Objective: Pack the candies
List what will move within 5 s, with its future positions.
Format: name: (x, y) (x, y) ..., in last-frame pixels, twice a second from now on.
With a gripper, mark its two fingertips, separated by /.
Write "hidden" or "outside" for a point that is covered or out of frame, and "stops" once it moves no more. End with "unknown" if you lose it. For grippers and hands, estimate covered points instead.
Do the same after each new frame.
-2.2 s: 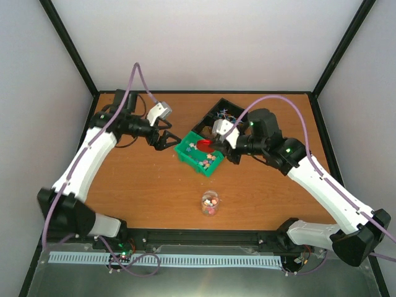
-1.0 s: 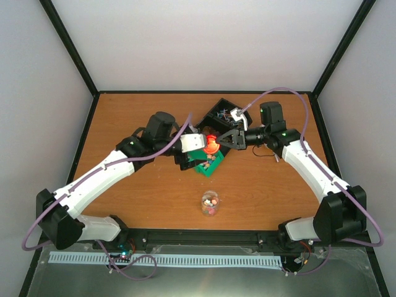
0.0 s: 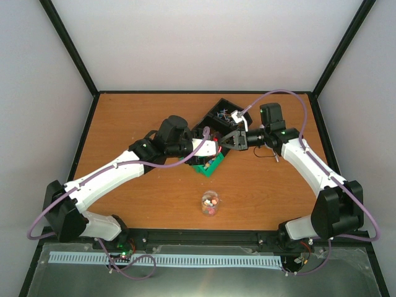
red jar lid: (212, 147) (211, 151) (205, 174) (204, 191) (207, 195) (210, 198) (211, 198) (211, 198) (210, 197) (210, 198) (211, 195)
robot's left gripper: (213, 137)/(214, 156) (211, 143)/(213, 162) (204, 172)/(204, 189) (206, 185)/(203, 202) (210, 189)/(207, 206) (213, 191)/(210, 207) (214, 189)/(211, 206) (214, 189)/(210, 206) (211, 190)/(207, 208) (210, 189)/(207, 210) (213, 188)/(211, 205)
robot's right gripper: (217, 143)/(218, 143) (220, 144)/(224, 141) (232, 144)/(240, 137) (234, 152)/(244, 144) (234, 152)/(244, 144) (234, 152)/(244, 144) (234, 152)/(243, 145) stops

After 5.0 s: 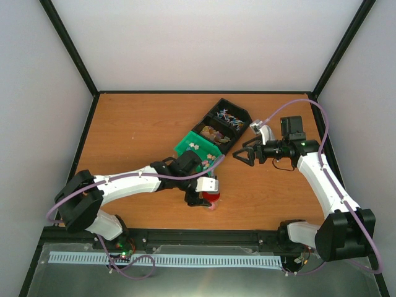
red jar lid: (211, 195) (206, 186) (199, 178) stops
clear jar of candies: (211, 199) (206, 192) (199, 183) stops
robot's left gripper: (213, 188)/(211, 206) (203, 176)/(204, 192) (194, 172)/(197, 194) (188, 167)/(192, 191) (191, 159)/(198, 172) (192, 163)/(199, 170) (196, 167)/(201, 172) (196, 169)/(198, 172) (192, 164)/(198, 171) (192, 165)/(194, 172) (195, 173)/(196, 179)
robot's right gripper: (233, 155)/(243, 146) (233, 157)/(243, 147) (229, 166)/(238, 153) (218, 179)/(226, 162) (210, 191)/(216, 171) (203, 193)/(207, 172) (198, 190)/(201, 171) stops

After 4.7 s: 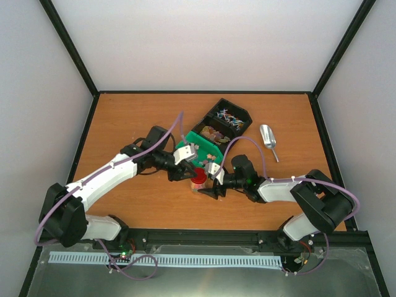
robot's left gripper: (195, 169)/(197, 176) (195, 172)/(196, 179) (196, 174)/(196, 181) (197, 175)/(197, 181) (198, 173)/(198, 181) (191, 168)/(193, 186) (193, 169)/(196, 187) (195, 169)/(199, 184) (188, 165)/(193, 181) (185, 166)/(189, 183) (194, 168)/(199, 185)

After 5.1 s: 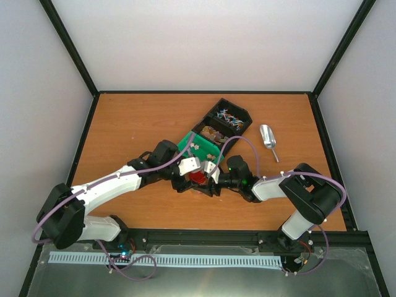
robot's left gripper: (193, 168)/(199, 184) (186, 166)/(191, 181) (190, 168)/(194, 186) (196, 169)/(200, 184) (197, 171)/(200, 185) (197, 175)/(197, 190) (193, 172)/(197, 185) (194, 173)/(196, 188) (195, 170)/(196, 185) (193, 169)/(199, 182) (196, 173)/(195, 188)
robot's right gripper: (193, 188)/(197, 173) (194, 187)/(197, 173) (194, 188)/(197, 174) (194, 189)/(197, 174) (194, 189)/(197, 175) (195, 195)/(195, 177) (194, 193)/(199, 173) (194, 192)/(197, 178) (195, 191)/(200, 171) (192, 187)/(198, 171) (194, 190)/(196, 177)

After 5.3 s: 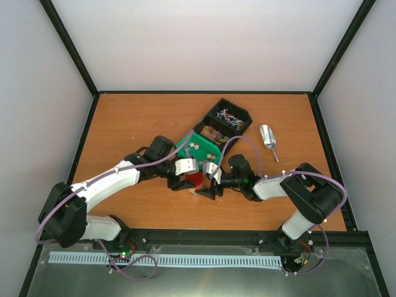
red jar lid: (195, 179) (196, 179) (196, 178) (197, 174) (197, 173) (200, 177) (200, 173) (202, 180) (204, 177) (204, 179) (203, 175)
clear jar of candies: (195, 184) (196, 184) (196, 183) (197, 181) (198, 180) (200, 183) (200, 180) (202, 186) (204, 184) (204, 186) (204, 183)
robot's left gripper: (194, 172)/(195, 186) (195, 168)/(201, 181) (198, 172)/(196, 187) (195, 168)/(200, 181) (195, 169)/(201, 181) (200, 171)/(199, 185) (198, 168)/(203, 181) (203, 175)/(200, 190) (203, 171)/(207, 184) (206, 177)/(203, 192) (201, 171)/(206, 185)
robot's right gripper: (195, 191)/(199, 172) (195, 188)/(199, 173) (196, 191)/(198, 177) (196, 189)/(201, 169) (195, 186)/(199, 172) (199, 190)/(201, 171) (196, 186)/(200, 172) (199, 193)/(201, 178) (198, 190)/(203, 172) (200, 194)/(202, 179) (201, 192)/(207, 173)

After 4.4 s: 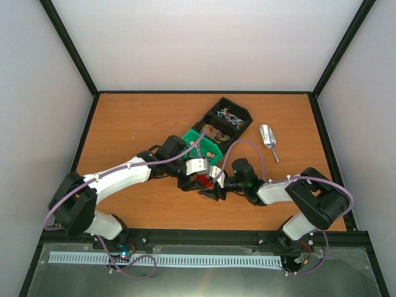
red jar lid: (204, 180) (203, 175) (202, 172) (202, 173) (202, 173) (202, 179) (203, 178) (203, 178) (205, 183) (206, 178) (206, 177)
robot's left gripper: (204, 174)/(205, 189) (202, 175)/(204, 189) (201, 169)/(208, 181) (204, 176)/(202, 191) (199, 171)/(205, 184) (201, 171)/(205, 185) (202, 174)/(204, 188) (202, 170)/(206, 184) (203, 177)/(201, 191) (201, 172)/(205, 187) (206, 171)/(209, 186)

